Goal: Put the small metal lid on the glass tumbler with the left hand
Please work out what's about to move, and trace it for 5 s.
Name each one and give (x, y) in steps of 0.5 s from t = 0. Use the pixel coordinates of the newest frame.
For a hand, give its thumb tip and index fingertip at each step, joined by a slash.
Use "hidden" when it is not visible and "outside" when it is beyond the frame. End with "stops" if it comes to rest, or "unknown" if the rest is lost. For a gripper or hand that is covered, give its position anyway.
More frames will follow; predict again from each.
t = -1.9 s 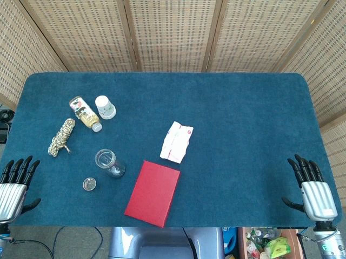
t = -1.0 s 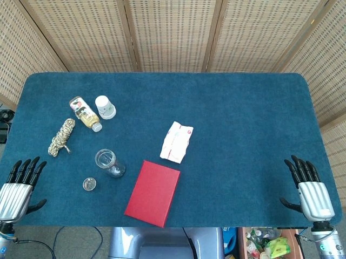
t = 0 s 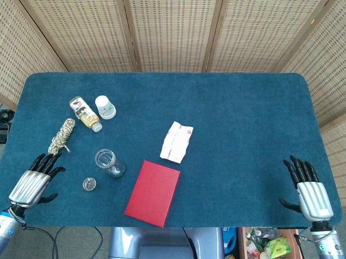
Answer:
small metal lid: (89, 184) (89, 184) (89, 184) (89, 184) (89, 184) (89, 184) (89, 184) (89, 184) (88, 183) (83, 180) (74, 174)
left hand: (57, 194)/(65, 170) (68, 187)/(74, 173) (74, 185)/(79, 176) (78, 186)/(83, 178) (82, 186)/(86, 179) (86, 185)/(89, 180) (88, 185)/(90, 180) (88, 185)/(89, 181) (86, 183)/(88, 180) (82, 180)/(83, 178) (72, 174)/(72, 172)

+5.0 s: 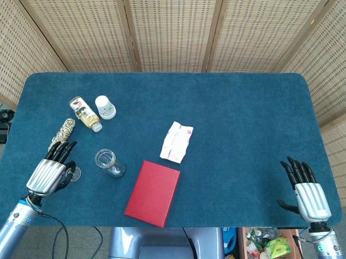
small metal lid: (74, 174) (83, 159) (100, 151) (107, 152) (107, 155) (106, 157) stops
left hand: (72, 174)/(72, 172) (81, 159)/(82, 156) (98, 151)/(99, 148) (105, 151)/(106, 149) (105, 154)/(107, 152) (104, 156)/(106, 153) (104, 156)/(105, 153) (103, 155)/(110, 142) (103, 156)/(112, 139) (103, 158)/(112, 137) (97, 160)/(104, 135)

